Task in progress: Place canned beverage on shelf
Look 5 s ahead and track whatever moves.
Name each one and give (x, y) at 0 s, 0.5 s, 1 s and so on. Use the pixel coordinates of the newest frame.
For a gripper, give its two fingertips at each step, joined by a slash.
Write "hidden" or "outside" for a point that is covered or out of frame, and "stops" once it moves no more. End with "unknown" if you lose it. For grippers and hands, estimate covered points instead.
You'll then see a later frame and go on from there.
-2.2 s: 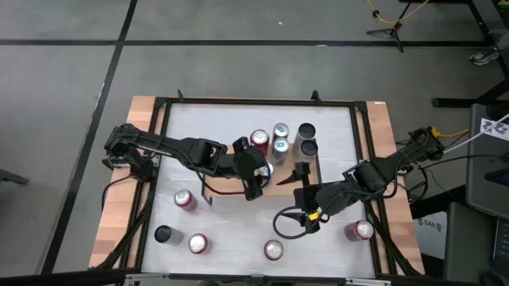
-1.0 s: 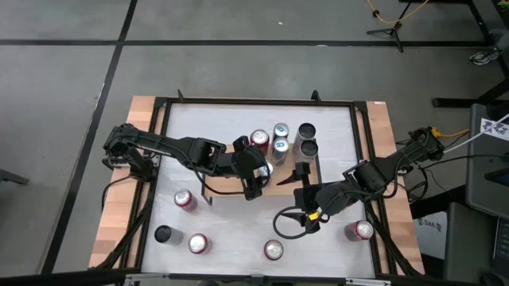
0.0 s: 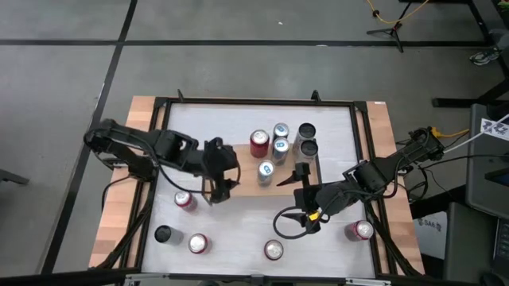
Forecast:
silver can with blue tab: (266, 173) (266, 173) (266, 173) (274, 170) (277, 169) stops
robot's left gripper: (237, 167)/(239, 183) (244, 177)/(246, 185) (256, 176)/(257, 179) (264, 176)/(265, 179) (265, 176)/(266, 179) (266, 171)/(268, 174) (269, 171)/(270, 174) (261, 192)/(261, 195) (255, 205)/(255, 208) (252, 198)/(252, 206) (251, 197)/(251, 208)

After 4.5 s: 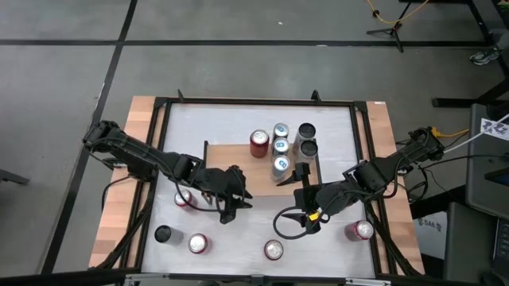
robot's left gripper: (252, 198)/(252, 206) (251, 197)/(251, 208) (239, 205)/(236, 217) (190, 211)/(190, 221) (161, 217)/(166, 226) (160, 218)/(165, 227) (167, 220)/(171, 232) (166, 220)/(171, 232) (168, 219)/(174, 230) (163, 221)/(170, 236) (158, 229)/(168, 243)

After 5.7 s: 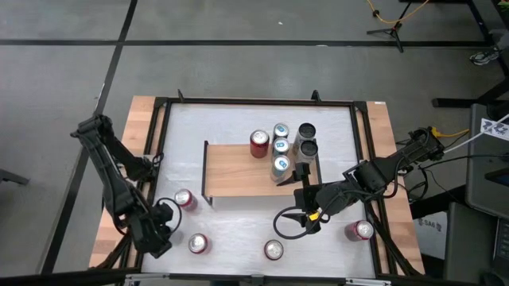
gray can with black top: (169, 235) (169, 235) (169, 235) (169, 236) hidden hidden (173, 224) (199, 197) (211, 182) (213, 175) (215, 168)
robot's left gripper: (148, 235)/(161, 250) (151, 229)/(165, 243) (156, 225)/(170, 239) (161, 224)/(173, 241) (162, 226)/(172, 241) (161, 227)/(169, 238) (164, 215)/(175, 224) (191, 190)/(205, 191) (204, 164)/(217, 161) stops

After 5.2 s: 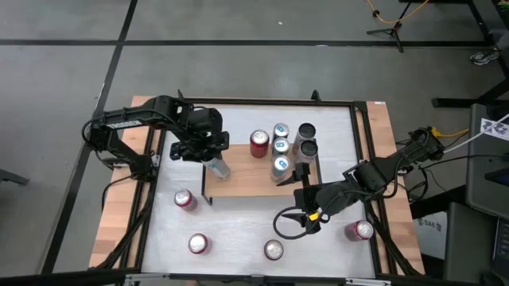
robot's left gripper: (205, 162)/(219, 159) (204, 162)/(221, 158) (204, 162)/(221, 159) (205, 162)/(222, 159) (205, 160)/(222, 157) (205, 160)/(222, 157) (206, 159)/(222, 156) (206, 159)/(222, 155) (205, 159)/(222, 155) (202, 158)/(224, 152) (205, 155)/(227, 151)

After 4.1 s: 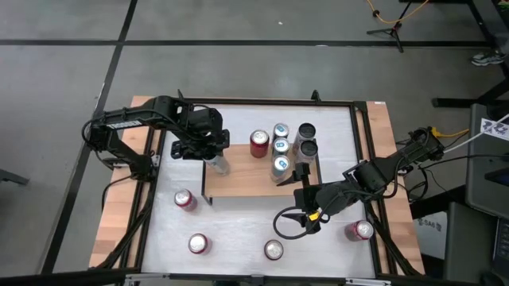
robot's left gripper: (205, 159)/(221, 155) (204, 157)/(226, 151) (204, 153)/(226, 151) (202, 139)/(218, 146) (200, 132)/(206, 150) (181, 133)/(185, 154) (177, 137)/(182, 154) (192, 144)/(195, 158) (197, 137)/(201, 149) (199, 137)/(204, 150) (201, 139)/(206, 151)
robot's right gripper: (281, 214)/(278, 187) (281, 214)/(278, 186) (281, 214)/(278, 186) (281, 214)/(278, 187) (281, 214)/(278, 187) (281, 214)/(277, 186) (281, 214)/(278, 186) (277, 216)/(273, 187) (262, 226)/(258, 196) (230, 212)/(232, 184) (221, 195)/(225, 171)

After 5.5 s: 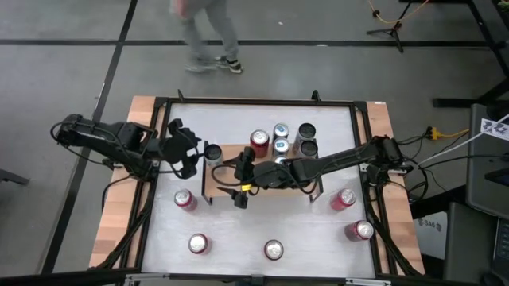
robot's right gripper: (218, 188)/(223, 165) (218, 186)/(224, 162) (218, 186)/(224, 163) (222, 183)/(228, 159) (222, 176)/(227, 150) (217, 170)/(220, 144) (212, 169)/(217, 144) (209, 172)/(214, 148) (208, 173)/(213, 149) (209, 168)/(212, 153) (209, 168)/(212, 153)

